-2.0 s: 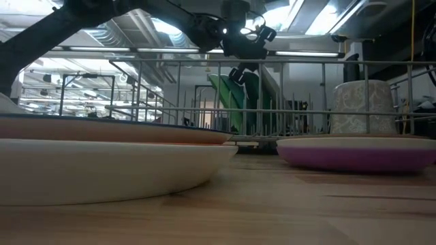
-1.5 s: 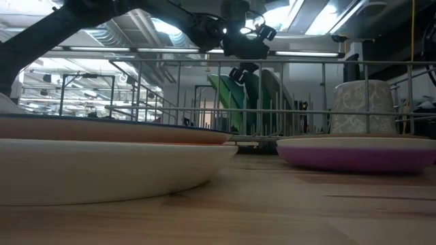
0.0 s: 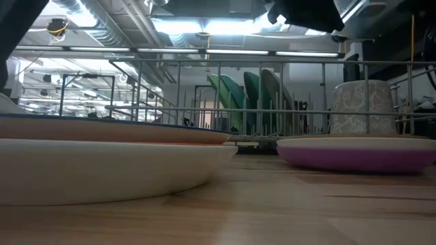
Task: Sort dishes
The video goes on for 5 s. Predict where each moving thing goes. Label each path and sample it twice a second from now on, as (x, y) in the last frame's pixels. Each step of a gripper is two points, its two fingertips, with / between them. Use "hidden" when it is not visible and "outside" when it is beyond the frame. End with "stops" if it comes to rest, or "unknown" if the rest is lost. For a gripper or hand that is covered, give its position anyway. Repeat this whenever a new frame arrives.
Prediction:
translucent green plate: hidden hidden hidden hidden hidden hidden (362, 135) (380, 127) (399, 120) (411, 83) (363, 21)
brown divided plate: (357, 140) (357, 140) (357, 140) (357, 140) (357, 140) (357, 140) (359, 142) (363, 143) (368, 144) stops
white plate: (359, 148) (359, 148) (359, 148) (359, 148) (359, 148) (359, 148) (361, 150) (365, 151) (369, 152) stops
purple plate: (358, 159) (358, 159) (358, 159) (358, 159) (358, 159) (358, 159) (360, 159) (365, 161) (369, 163) stops
robot's left gripper: (333, 28)/(341, 26) (331, 66)/(336, 65) (346, 98)/(349, 103) (360, 107)/(363, 113) (355, 120)/(357, 127) (355, 121)/(356, 130) (352, 139)/(352, 146) (361, 142)/(361, 143) (435, 92)/outside outside outside
robot's right gripper: outside/(404, 6) outside/(415, 17) outside/(415, 20) outside/(411, 16) outside/(411, 15) outside/(411, 15) outside/(410, 14) outside/(410, 14) outside/(411, 14) outside/(409, 13) outside

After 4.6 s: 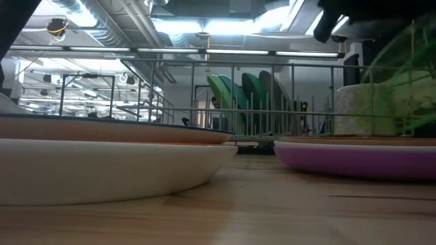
translucent green plate: (414, 76) (351, 7) (232, 5) (177, 26) (184, 42) (211, 50) (218, 58) (213, 62) (207, 65) (201, 81) (197, 94)
robot's left gripper: outside outside outside outside (192, 10)/(192, 10) outside (222, 14)/(222, 14) (205, 31)/(205, 31) (204, 27)/(204, 27) (204, 42)/(204, 42) (200, 62)/(200, 62)
robot's right gripper: outside/(408, 12) outside outside outside outside outside outside stops

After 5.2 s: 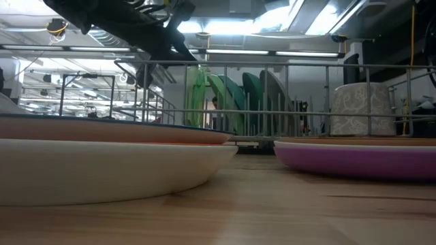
brown divided plate: (368, 144) (368, 144) (368, 144) (368, 144) (368, 144) (368, 144) (368, 144) (368, 144) (368, 144) (379, 143) (382, 122)
white plate: (369, 152) (369, 152) (369, 152) (369, 152) (369, 152) (369, 152) (369, 152) (369, 152) (369, 152) (380, 152) (382, 131)
purple plate: (369, 163) (369, 163) (369, 163) (369, 163) (369, 163) (369, 163) (369, 163) (369, 163) (369, 163) (380, 162) (382, 145)
robot's left gripper: (199, 64)/(199, 64) (197, 67)/(201, 61) (196, 40)/(200, 34) outside (336, 9)/(345, 4) (348, 76)/(357, 79) (352, 71)/(362, 72) stops
robot's right gripper: outside outside outside outside outside outside outside outside outside/(435, 138) outside outside

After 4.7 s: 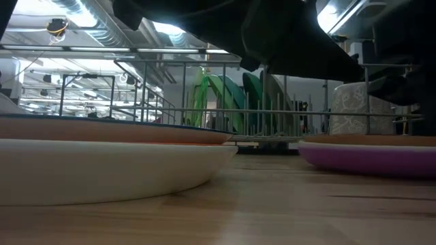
brown divided plate: (385, 143) (380, 108) (373, 95) (363, 97) (362, 88) (362, 79) (361, 70) (355, 47) (351, 18) (309, 3) (254, 23)
white plate: (386, 151) (380, 118) (375, 107) (372, 116) (369, 127) (367, 138) (364, 149) stops
purple plate: (386, 161) (379, 135) (373, 127) (367, 165) stops
robot's left gripper: (350, 73)/(361, 73) (352, 71)/(363, 70) (362, 71)/(373, 69) (354, 100)/(360, 100) (365, 92)/(366, 91) (387, 55)/(388, 54) (395, 41)/(395, 41) outside outside outside outside

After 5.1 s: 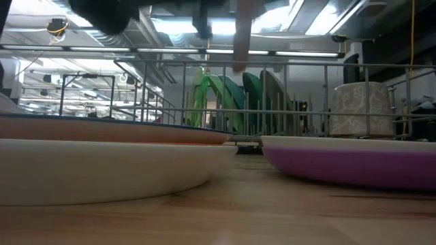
brown divided plate: (243, 29) (238, 50) (235, 56) (234, 65) (234, 75) (234, 80) (235, 81) (235, 82) (232, 89) (224, 91) (223, 91)
robot's left gripper: outside (244, 8)/(244, 8) (241, 14)/(241, 14) (239, 21)/(239, 21) (241, 32)/(241, 32) (244, 40)/(244, 40) (243, 44)/(245, 39) (242, 46)/(247, 36) (241, 59)/(248, 54) (226, 63)/(234, 61) (226, 62)/(234, 59)

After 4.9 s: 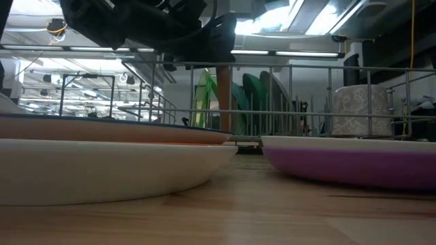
brown divided plate: (224, 91) (221, 91) (217, 91) (210, 92) (201, 94) (200, 94) (200, 94) (200, 94) (200, 94) (202, 93) (204, 93)
robot's left gripper: (226, 62)/(234, 60) (221, 63)/(235, 60) (208, 47)/(225, 45) (199, 36)/(216, 35) (182, 29)/(201, 24) outside (165, 52)/(173, 49) (163, 49)/(169, 46) (157, 67)/(162, 66) (170, 61)/(175, 58) (175, 60)/(180, 57)
robot's right gripper: outside outside outside outside outside outside outside outside outside outside (317, 12)/(309, 29)

